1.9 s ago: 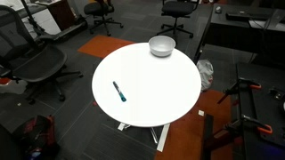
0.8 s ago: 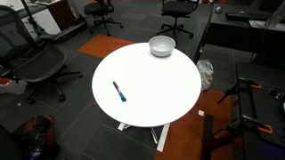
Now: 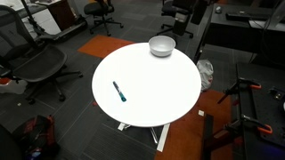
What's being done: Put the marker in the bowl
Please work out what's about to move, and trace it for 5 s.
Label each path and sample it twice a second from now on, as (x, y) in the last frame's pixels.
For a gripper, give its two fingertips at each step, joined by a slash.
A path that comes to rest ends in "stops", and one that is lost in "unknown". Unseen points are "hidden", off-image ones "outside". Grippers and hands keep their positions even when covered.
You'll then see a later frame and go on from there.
gripper: (192, 23)/(176, 33) (165, 40)/(140, 48) (148, 54)/(121, 62) (138, 68)/(112, 77) (131, 70)/(109, 77) (129, 72)/(110, 80) (128, 76)/(111, 84) (127, 78)/(111, 86) (126, 79)/(110, 87) (127, 82)/(112, 91) (127, 87)/(114, 95)

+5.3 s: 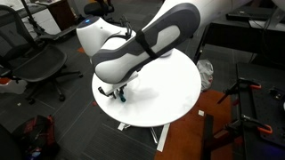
green marker: (119, 92) (115, 90) (110, 77) (114, 61) (124, 47) (137, 37) (153, 31) (161, 32) (165, 32) (167, 38) (165, 38)
gripper: (122, 92)/(115, 97) (118, 95)/(115, 96) (113, 81)/(110, 83) (111, 61)/(108, 62) (124, 47)/(120, 48) (140, 36)/(136, 37) (154, 32)/(151, 32) (163, 32)/(159, 32) (166, 34)/(163, 33) (168, 40)/(165, 39) (166, 38)/(163, 37)

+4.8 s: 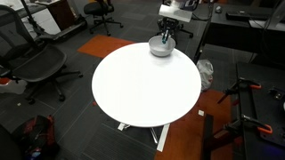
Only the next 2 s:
green marker: (166, 37) (163, 38) (163, 48) stops
gripper: (167, 39)/(164, 39) (165, 37)/(160, 35) (168, 35)/(155, 31) (170, 29)/(155, 24) (182, 19)/(164, 13)

